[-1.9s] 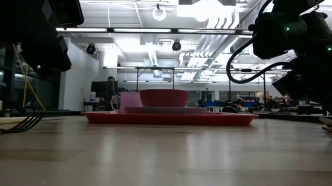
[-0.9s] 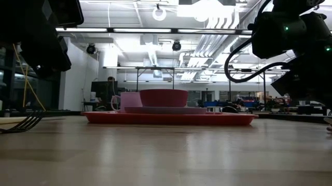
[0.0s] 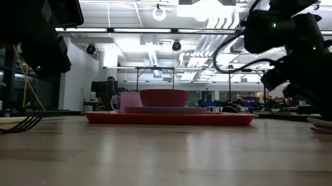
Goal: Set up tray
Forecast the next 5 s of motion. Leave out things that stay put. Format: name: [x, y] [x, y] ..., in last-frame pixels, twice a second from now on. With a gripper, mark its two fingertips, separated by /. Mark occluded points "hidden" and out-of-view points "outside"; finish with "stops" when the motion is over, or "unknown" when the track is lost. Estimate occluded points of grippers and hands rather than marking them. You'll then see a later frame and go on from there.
robot's left gripper: [64, 71]/[53, 50] [64, 71]/[53, 51] [63, 73]/[51, 54] [63, 73]/[51, 54] [63, 74]/[51, 54] [63, 74]/[52, 54] [63, 74]/[52, 54] [63, 74]/[51, 54] [63, 74]/[51, 54] [61, 76]/[49, 58] [59, 77]/[47, 59]
robot's right gripper: outside [327, 117]/[327, 117] [328, 114]/[319, 117] outside/[323, 119] outside/[323, 122] [320, 121]/[311, 124] [330, 121]/[320, 124] [320, 124]/[312, 125] [327, 144]/[317, 141] [320, 143]/[317, 141] [318, 142]/[318, 142]

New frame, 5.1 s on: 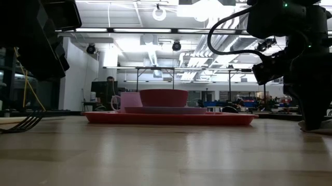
folded beige cloth napkin: [320, 128] [314, 126] [308, 124] [300, 122] [283, 119] [261, 117] [238, 114] [239, 114] [229, 111] [223, 112] [220, 112]
robot's left gripper: [59, 77]/[46, 59] [59, 77]/[46, 59] [59, 77]/[46, 59] [58, 80]/[45, 62] [56, 82]/[43, 65] [56, 83]/[42, 66] [56, 83]/[45, 66] [56, 83]/[45, 66] [54, 86]/[43, 69] [52, 86]/[42, 69] [37, 86]/[24, 65]
robot's right gripper: [318, 142]/[318, 142] [302, 123]/[302, 123] [289, 121]/[289, 121] [261, 107]/[261, 107] [240, 98]/[240, 98] [220, 95]/[220, 95] [213, 94]/[213, 94] [212, 105]/[212, 105] [210, 105]/[210, 105] [201, 110]/[201, 110] [198, 112]/[198, 112]

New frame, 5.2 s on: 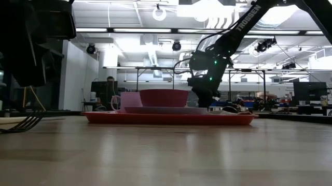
robot's left gripper: [37, 86]/[24, 66] [37, 86]/[24, 66] [37, 86]/[24, 66] [36, 86]/[23, 65] [15, 82]/outside [18, 69]/outside [20, 64]/outside [31, 57]/outside [38, 55]/[11, 25] [41, 32]/outside [49, 4]/outside
robot's right gripper: [200, 113]/[200, 113] [199, 112]/[199, 112] [199, 112]/[201, 112] [201, 94]/[203, 94] [208, 62]/[210, 63] [231, 39]/[233, 41] [248, 18]/[250, 21] [264, 16]/[265, 18] [280, 12]/[279, 16] [280, 25]/[279, 31] [275, 39]/[272, 48]

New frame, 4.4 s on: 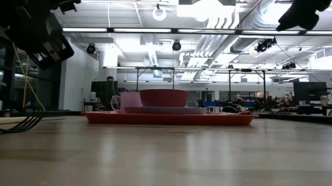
robot's left gripper: [39, 36]/outside [45, 5]/outside [87, 10]/outside [67, 24]/outside [25, 43]/[5, 9] outside outside [8, 85]/[25, 73] outside outside outside/[7, 104]
robot's right gripper: [279, 22]/[278, 28] [275, 34]/[272, 43] [274, 37]/[272, 45] [277, 41]/[276, 49] [276, 54]/[275, 62] stops

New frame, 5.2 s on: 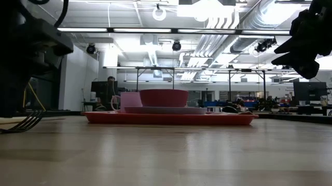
metal fork: [19, 126] [19, 126] [19, 126] [18, 125] [16, 125] [37, 115] [56, 83] [113, 40] [182, 25] [209, 32] [215, 38]
robot's left gripper: outside/[3, 117] outside outside outside outside [21, 125]/[22, 125] [49, 87]/[50, 87] [122, 48]/[123, 48] [189, 31]/[189, 30] [214, 31]/[214, 31] [218, 31]/[218, 31]
robot's right gripper: [275, 52]/[274, 60] [275, 52]/[273, 60] [274, 51]/[273, 59] [274, 51]/[273, 59] [275, 52]/[273, 60] [275, 52]/[273, 60] [277, 56]/[275, 63] [280, 55]/[278, 63] [284, 53]/[281, 61] [277, 43]/[274, 53] [257, 40]/[256, 49]

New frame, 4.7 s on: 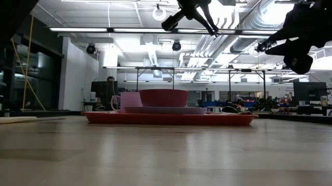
metal fork: [214, 35] [216, 40] [217, 44] [215, 48] [215, 49] [219, 49] [222, 52] [224, 54] [227, 51] [223, 54] [222, 55]
robot's left gripper: [215, 33]/[215, 33] [219, 29]/[220, 29] [217, 39]/[218, 39] [213, 44]/[214, 44] [213, 42]/[214, 42] [216, 40]/[216, 39] [216, 40]/[216, 39] [217, 38]/[218, 38] [219, 37]/[220, 37] [217, 40]/[217, 39] [216, 41]/[216, 41]
robot's right gripper: [269, 40]/[267, 50] [249, 36]/[249, 45] [235, 39]/[235, 47] [227, 44]/[228, 50] [218, 45]/[221, 51] [216, 49]/[220, 54] [215, 53]/[218, 58] [215, 53]/[215, 53] [213, 53]/[213, 53] [214, 54]/[214, 54] [213, 54]/[214, 56]

